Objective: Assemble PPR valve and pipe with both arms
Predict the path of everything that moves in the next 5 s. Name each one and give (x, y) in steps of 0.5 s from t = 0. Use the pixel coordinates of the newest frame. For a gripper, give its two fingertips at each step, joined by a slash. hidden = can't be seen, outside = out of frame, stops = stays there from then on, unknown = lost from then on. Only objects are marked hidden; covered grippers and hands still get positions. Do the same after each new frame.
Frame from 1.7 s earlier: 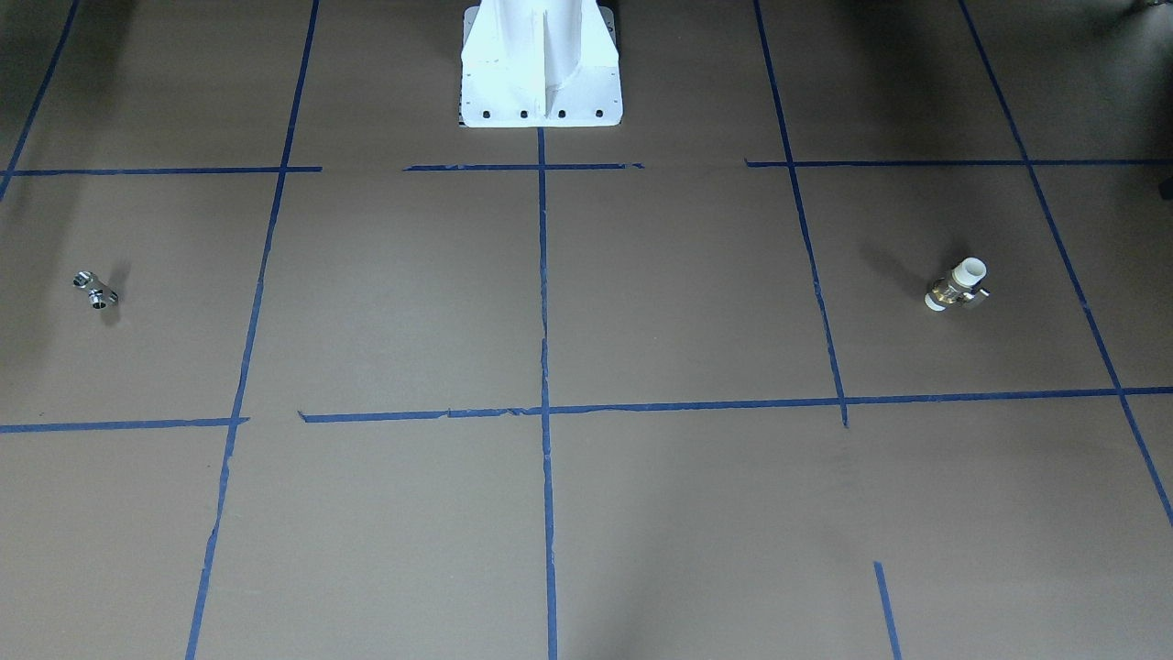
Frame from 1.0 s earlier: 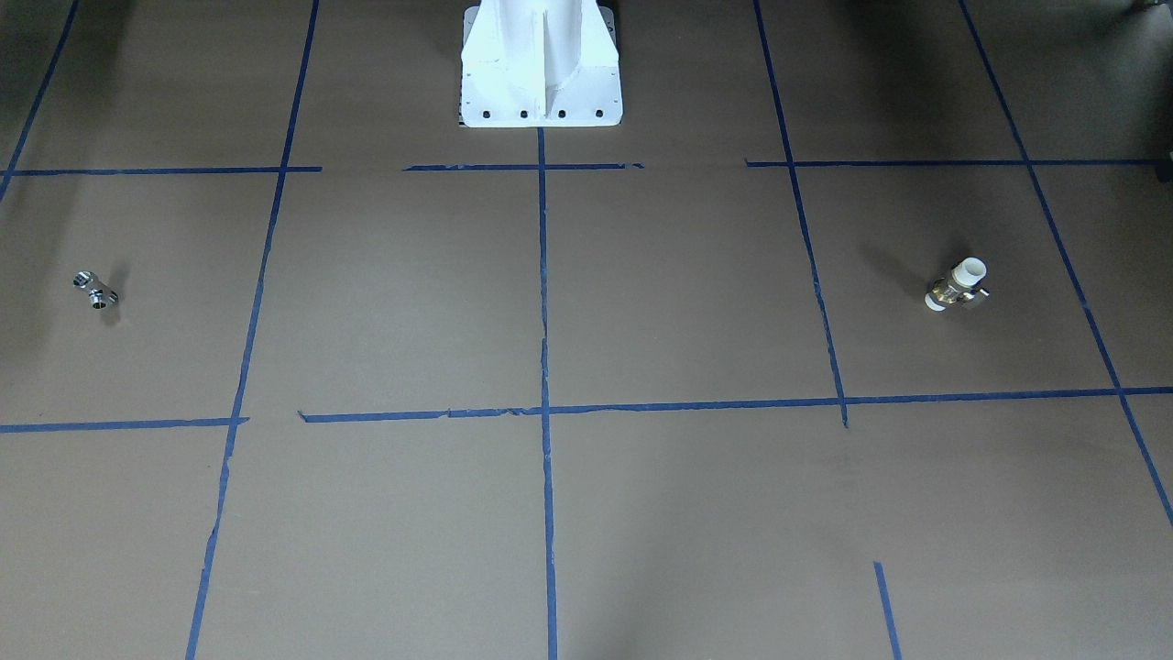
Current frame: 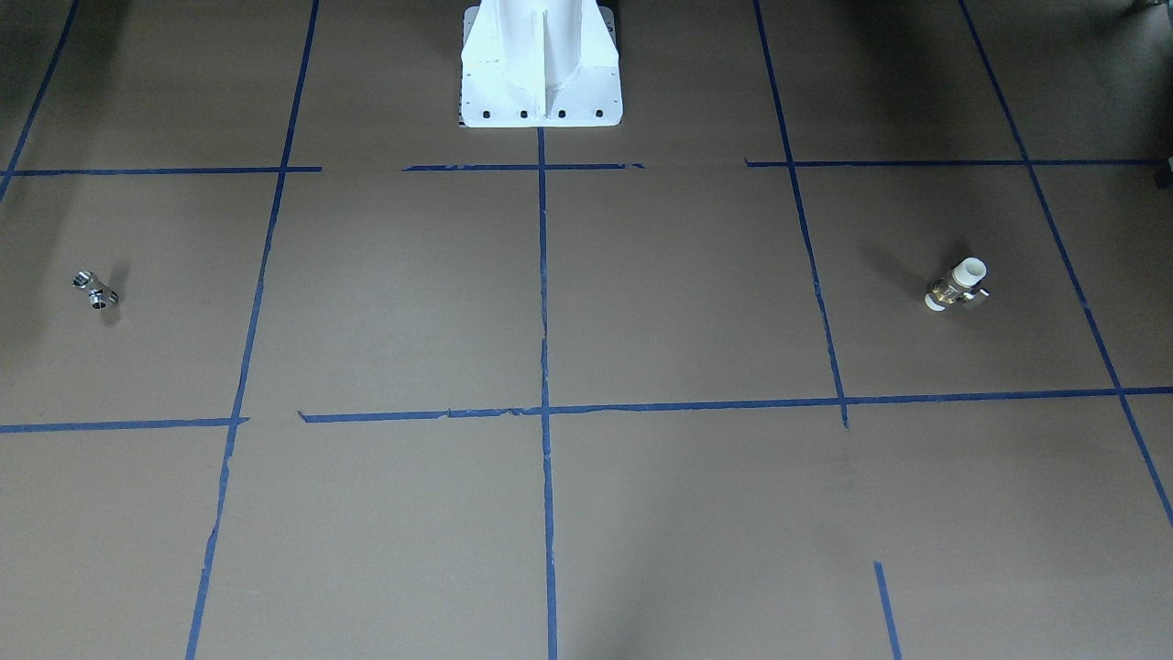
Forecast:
white and brass PPR valve: (957, 284) (957, 284) (957, 284) (957, 284) (957, 284) (957, 284) (954, 284) (951, 283) (917, 283) (779, 287) (641, 291)
robot's left gripper: outside/(1160, 184) outside/(1112, 206) (1061, 245)/(1003, 246) (1017, 263)/(958, 267) (991, 266)/(934, 268) (993, 273)/(938, 275) (994, 277)/(944, 279) (978, 279)/(953, 280) (963, 275)/(940, 275) (828, 268)/(804, 269) (634, 272)/(609, 273)

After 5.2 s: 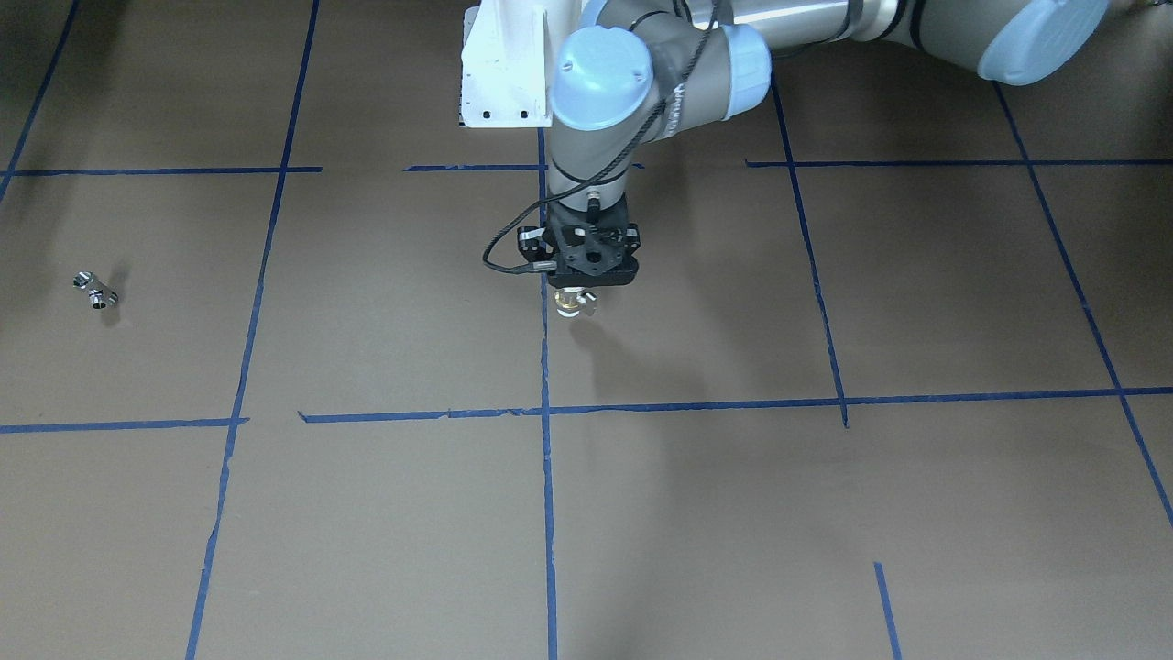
white and brass PPR valve: (574, 293) (563, 293) (552, 292) stops
small chrome pipe fitting: (95, 290) (95, 290) (95, 290) (95, 290) (95, 290) (95, 290) (95, 290) (95, 290) (95, 290) (115, 286) (211, 268)
robot's left gripper: (586, 284)/(560, 285) (554, 286)/(529, 287) (554, 287)/(529, 289) (555, 287)/(530, 288) (570, 281)/(511, 283) (588, 257)/(519, 259) (624, 233)/(555, 232) (627, 232)/(558, 230) stops
robot's right gripper: outside outside outside outside outside outside (89, 261)/(25, 281) (138, 271)/(75, 289) (144, 282)/(83, 298) (134, 291)/(97, 300) (142, 289)/(124, 295)

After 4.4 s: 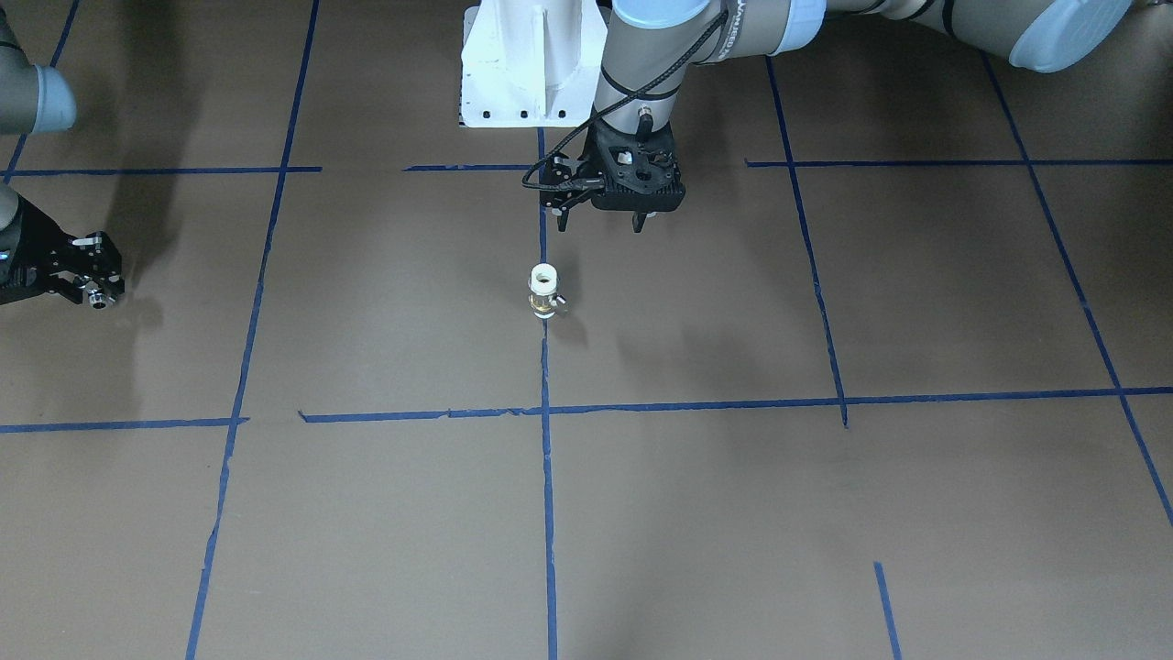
small chrome pipe fitting: (95, 290) (192, 272) (288, 254) (377, 243) (448, 248) (520, 253) (549, 257) (547, 261) stops
robot's left gripper: (632, 231)/(563, 230) (631, 229)/(563, 228) (650, 215)/(582, 212) (686, 205)/(619, 202) (713, 210)/(648, 207) (723, 211)/(659, 210) stops
robot's right gripper: (136, 289)/(93, 300) (135, 292)/(117, 297) (233, 269)/(215, 275) (442, 233)/(423, 235) (546, 232)/(527, 229) (567, 254)/(548, 249) (565, 270)/(547, 266) stops

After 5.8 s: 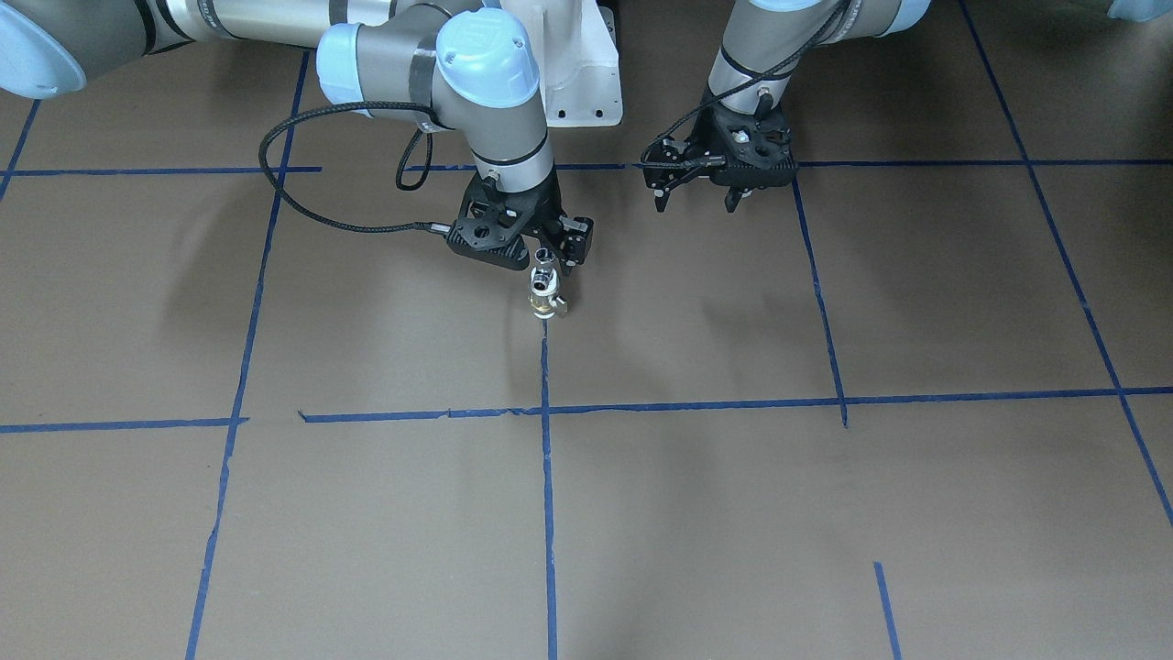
robot's left gripper: (724, 211)/(660, 210) (745, 218)/(680, 216) (829, 230)/(763, 224) (985, 229)/(916, 213) outside/(1110, 214) outside outside outside outside stops
robot's right gripper: (569, 271)/(525, 259) (511, 233)/(448, 219) (319, 210)/(252, 204) (120, 201)/(43, 206) outside outside outside outside outside outside outside

